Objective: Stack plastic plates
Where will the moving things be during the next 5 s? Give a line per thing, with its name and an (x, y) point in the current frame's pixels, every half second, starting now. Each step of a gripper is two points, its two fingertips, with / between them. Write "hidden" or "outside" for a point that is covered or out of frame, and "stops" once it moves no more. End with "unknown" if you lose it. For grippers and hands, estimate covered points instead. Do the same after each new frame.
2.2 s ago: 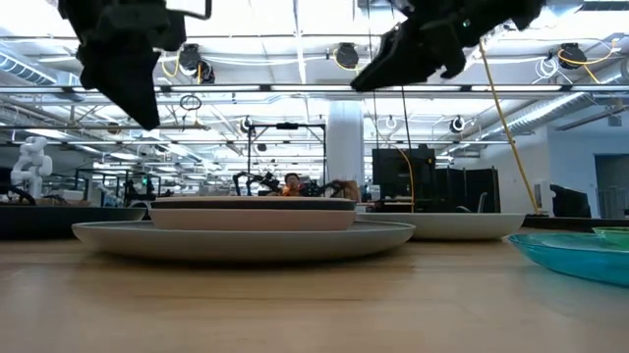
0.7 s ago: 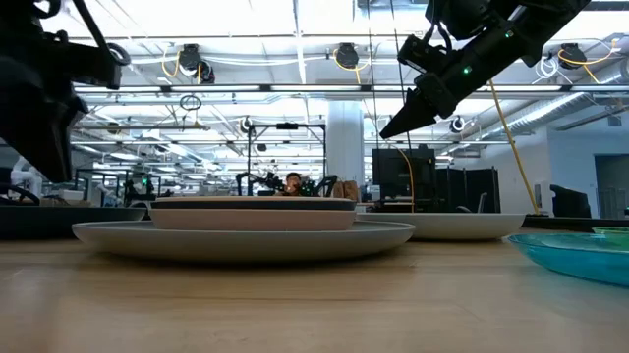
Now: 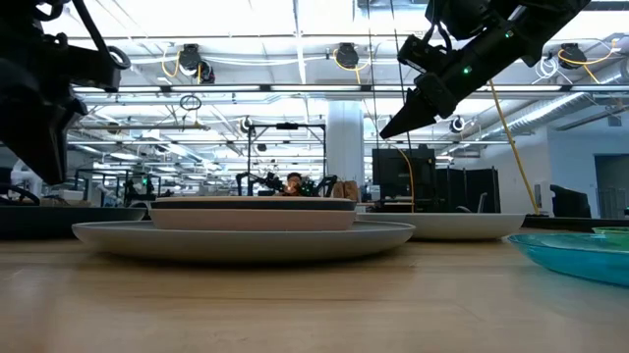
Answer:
dark green plate: (61, 223) (61, 223) (61, 223) (61, 223) (64, 219) (99, 183) (161, 135) (220, 105) (238, 129) (247, 157) (253, 187)
robot's left gripper: (58, 182)/(54, 183) (62, 184)/(55, 186) (66, 209)/(54, 220) (70, 213)/(60, 224) (70, 216)/(69, 218) (91, 200)/(91, 200) (177, 101)/(177, 102) (212, 77)/(212, 76) (227, 102)/(226, 101) (238, 119)/(236, 118) (239, 119)/(237, 119)

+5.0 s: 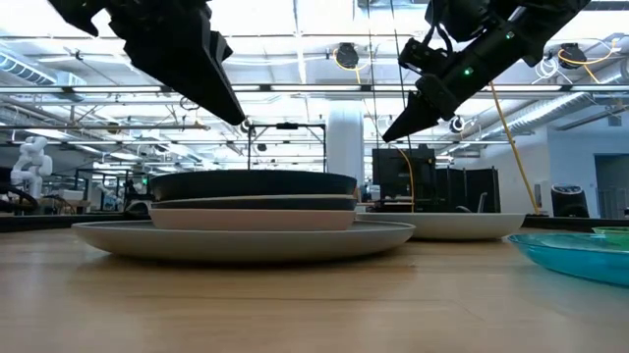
off-white plate: (439, 226) (439, 226) (439, 226) (439, 226) (439, 226) (439, 226) (439, 226) (440, 224) (442, 222) (454, 209) (419, 217)
robot's left gripper: (239, 119)/(237, 119) (243, 127)/(240, 128) (216, 120)/(214, 121) (208, 96)/(207, 95) (203, 100)/(202, 100) (205, 99)/(204, 99) (205, 99)/(205, 99) (206, 99)/(206, 98) stops
robot's right gripper: (389, 134)/(391, 134) (399, 146)/(403, 148) (414, 162)/(423, 167) (469, 201)/(480, 203) (473, 215)/(483, 214) (466, 222)/(477, 221) (468, 194)/(480, 197) (474, 197)/(489, 198) (469, 212)/(483, 211) (457, 224)/(471, 223) (458, 222)/(463, 222)

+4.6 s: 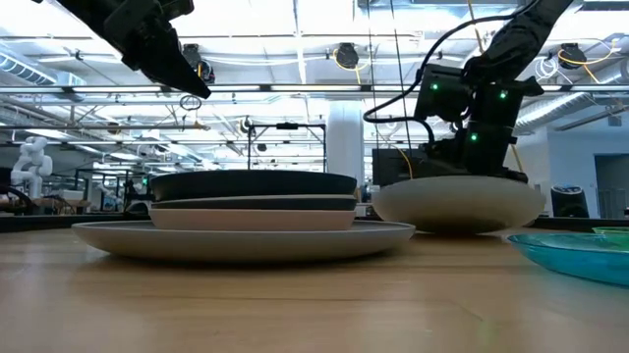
off-white plate: (458, 205) (410, 220) (413, 193) (352, 129) (315, 130) (287, 156) (257, 171) (246, 176) stops
robot's left gripper: (209, 95)/(209, 94) (209, 95)/(209, 95) (209, 95)/(209, 95) (212, 92)/(212, 91) (212, 92)/(212, 92) (208, 97)/(208, 97) (191, 99)/(191, 99) (185, 97)/(185, 96) stops
robot's right gripper: (455, 223)/(469, 222) (457, 220)/(459, 220) (445, 173)/(446, 173) (394, 134)/(394, 135) (366, 151)/(366, 152) (344, 152)/(348, 155) (342, 143)/(350, 150) (439, 135)/(443, 142) (527, 132)/(513, 141) (503, 148)/(490, 153) (533, 199)/(508, 202)

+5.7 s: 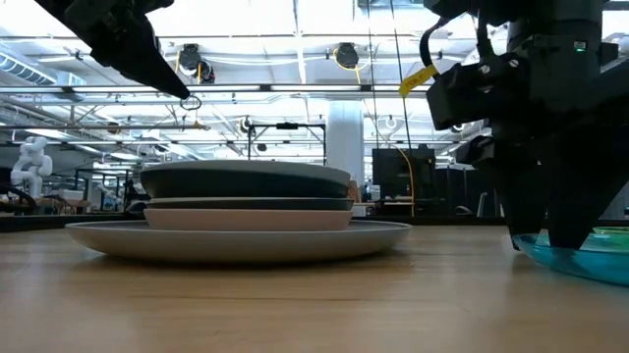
translucent blue plate: (610, 258) (595, 259) (581, 248) (496, 185) (362, 92) (311, 143) hidden hidden hidden hidden hidden
robot's left gripper: (188, 96)/(188, 95) (188, 96)/(188, 95) (192, 96)/(191, 95) (200, 86)/(199, 85) (208, 75)/(208, 75) (212, 47)/(212, 46) (210, 50)/(210, 49) (163, 96)/(163, 95) (67, 133)/(64, 131) outside outside
robot's right gripper: (549, 231)/(520, 230) (541, 229)/(531, 230) (539, 222)/(536, 222) (499, 134)/(499, 134) (388, 92)/(388, 92) (356, 132)/(356, 132) (344, 119)/(349, 126) (351, 96)/(353, 103) (358, 77)/(357, 82) (368, 26)/(366, 33) (404, 15)/(400, 22)

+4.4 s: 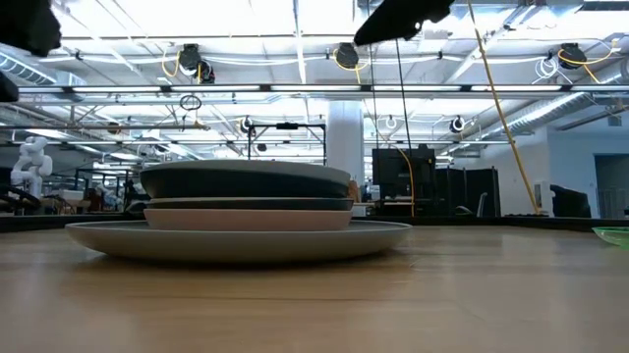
translucent pink plate: hidden hidden hidden hidden hidden hidden hidden (30, 146) (153, 103) hidden hidden
robot's left gripper: outside outside outside outside outside outside outside (3, 83)/(3, 83) (132, 25)/(132, 25) (222, 51)/(222, 51) (234, 91)/(235, 91)
robot's right gripper: (364, 37)/(362, 43) (398, 20)/(395, 27) (412, 13)/(408, 21) (412, 14)/(409, 23) (413, 15)/(409, 24) (413, 16)/(410, 25) (414, 17)/(410, 25) (415, 19)/(411, 27) (415, 19)/(411, 27) (419, 28)/(415, 35) (425, 38)/(421, 46)

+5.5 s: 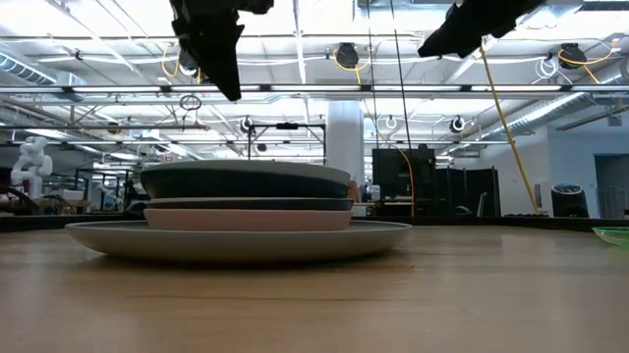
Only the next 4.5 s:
translucent green plate: (625, 237) (625, 237) (625, 237) (625, 237) (625, 237) (625, 237) (623, 237) (608, 234) (541, 208) (392, 140)
robot's left gripper: (233, 100)/(235, 100) (216, 64)/(211, 67) (181, 38)/(179, 42) (190, 3)/outside outside outside stops
robot's right gripper: (428, 43)/(423, 50) (459, 92)/(461, 102) (546, 151)/(552, 155) (494, 138)/(496, 140) (603, 163)/(606, 163) (621, 204)/(627, 197) outside (623, 225)/(624, 224) (558, 173)/(558, 173) (399, 100)/(399, 100)

